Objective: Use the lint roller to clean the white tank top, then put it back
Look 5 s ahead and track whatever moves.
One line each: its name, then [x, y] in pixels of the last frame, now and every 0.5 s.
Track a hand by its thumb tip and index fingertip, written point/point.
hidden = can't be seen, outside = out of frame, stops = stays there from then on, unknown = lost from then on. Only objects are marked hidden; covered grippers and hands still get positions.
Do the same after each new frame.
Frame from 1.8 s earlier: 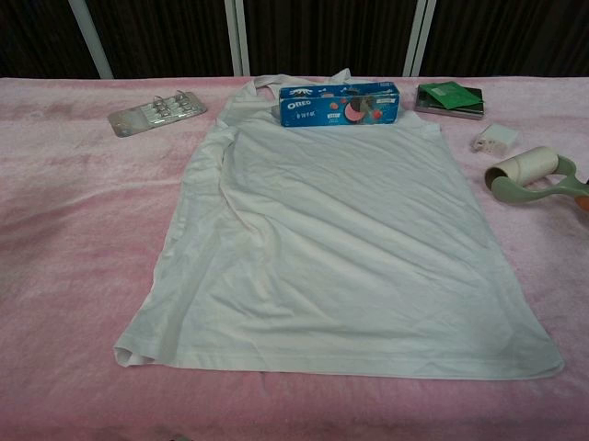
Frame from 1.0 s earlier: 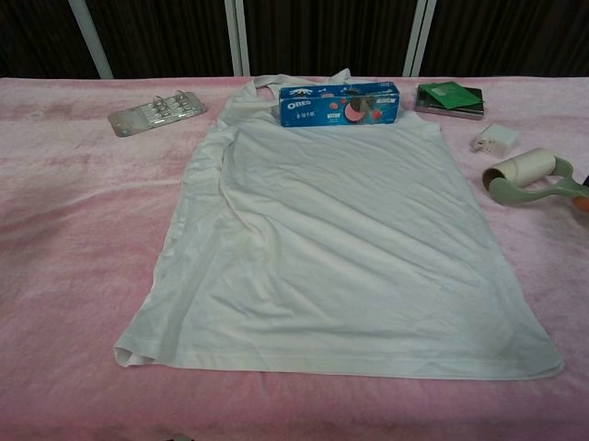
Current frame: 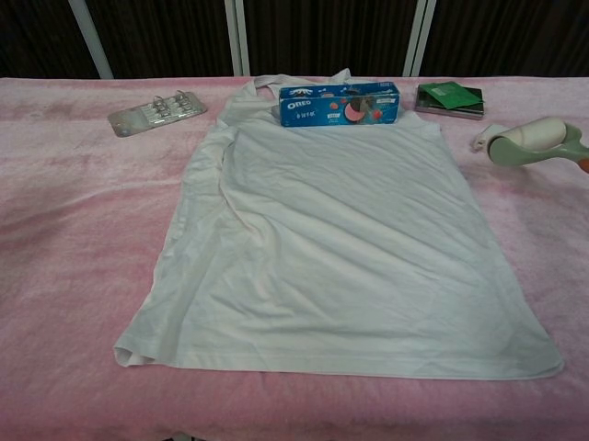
green lint roller: [567, 151] [565, 118] [527, 153] [503, 181] [489, 192] [465, 190] [438, 189] [408, 187] [369, 183] [333, 179] [327, 177]
right robot hand: [582, 164]/[587, 149] [587, 127]/[587, 111] [544, 158]/[543, 144] [514, 183]/[511, 169] [497, 192]/[494, 178] [474, 187]/[471, 173] [446, 184]/[443, 171] [415, 182]/[413, 169] [377, 180]/[376, 167] [339, 176]/[339, 162] [333, 172]/[333, 159]

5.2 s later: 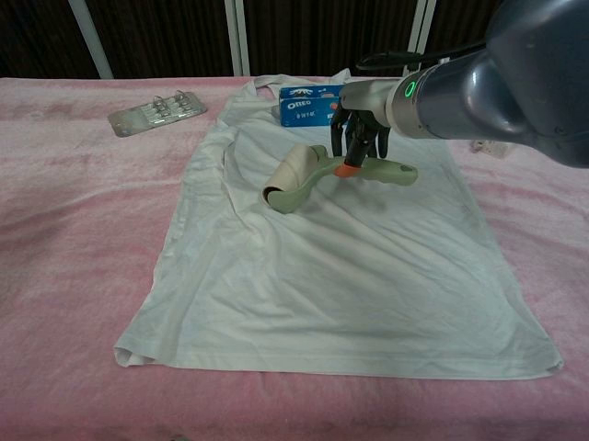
green lint roller: [331, 176] [375, 183] [425, 188] [464, 197] [461, 196] [418, 195] [373, 195] [342, 199] [382, 198] [459, 198] [511, 191]
right robot hand: [339, 172]/[338, 158] [387, 182]/[382, 168] [437, 186]/[431, 171] [477, 194]/[468, 179] [472, 193]/[464, 178] [428, 191]/[421, 177] [383, 193]/[376, 179] [355, 197]/[349, 182] [394, 196]/[386, 181] [470, 196]/[459, 181] [520, 189]/[509, 174]

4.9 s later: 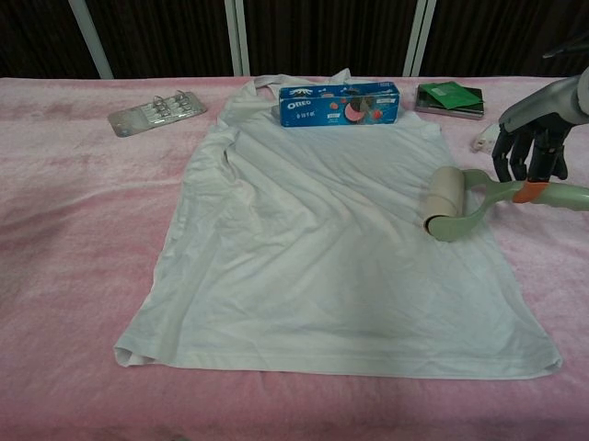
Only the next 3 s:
green lint roller: [509, 200] [521, 154] [585, 149] [581, 168] [578, 187] [576, 196] [576, 198]
right robot hand: [518, 198]/[506, 183] [529, 152]/[521, 137] outside outside outside outside outside

